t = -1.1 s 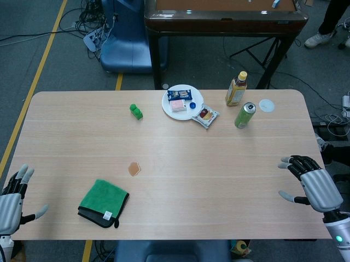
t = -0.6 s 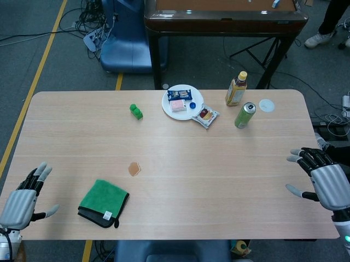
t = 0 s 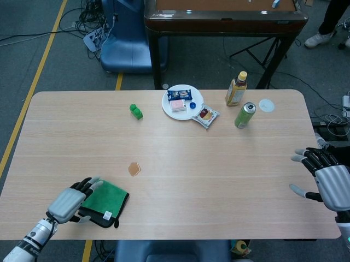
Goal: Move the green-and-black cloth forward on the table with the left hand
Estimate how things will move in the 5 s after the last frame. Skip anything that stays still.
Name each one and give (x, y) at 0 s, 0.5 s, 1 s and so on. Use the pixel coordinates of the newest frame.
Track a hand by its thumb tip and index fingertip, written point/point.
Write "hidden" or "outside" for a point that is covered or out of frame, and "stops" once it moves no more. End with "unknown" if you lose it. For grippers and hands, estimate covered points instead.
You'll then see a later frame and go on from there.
green-and-black cloth: (104, 203) (104, 203) (104, 203) (104, 205) (116, 185) (122, 172) (135, 170) (142, 170) (123, 167) (131, 171) (138, 185)
left robot hand: (90, 217)/(102, 182) (97, 216)/(113, 185) (96, 217)/(111, 189) (100, 208)/(106, 194) (111, 187)/(116, 174) (118, 176)/(124, 162) (131, 172)/(136, 160) (139, 174)/(144, 160) (119, 172)/(125, 159) (129, 176)/(134, 164) (135, 188)/(142, 176)
right robot hand: (290, 186)/(291, 158) (294, 187)/(296, 160) (295, 188)/(297, 162) (295, 188)/(298, 162) (293, 188)/(295, 161) (296, 189)/(299, 163) (299, 191)/(302, 164) stops

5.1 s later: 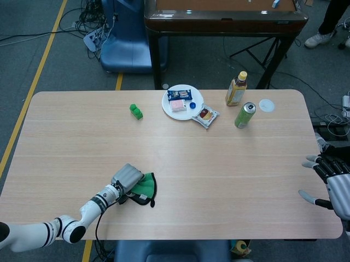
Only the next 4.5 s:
green-and-black cloth: (138, 188) (133, 173) (133, 169) (136, 184) (126, 178) (119, 154) (121, 145) (122, 147) stops
left robot hand: (136, 191)/(143, 179) (130, 176)/(136, 164) (130, 174)/(136, 161) (134, 189)/(141, 175) (124, 182)/(130, 168) (116, 159)/(119, 144) (119, 149)/(122, 128) (111, 152)/(114, 120) (88, 162)/(86, 129) (62, 177)/(55, 142)
right robot hand: (299, 191)/(302, 164) (300, 191)/(303, 165) (300, 191)/(303, 165) (297, 191)/(300, 164) (295, 191)/(297, 164) (295, 192)/(298, 165) (298, 193)/(300, 166) (298, 192)/(301, 165) (294, 191)/(295, 164) (285, 192)/(284, 165)

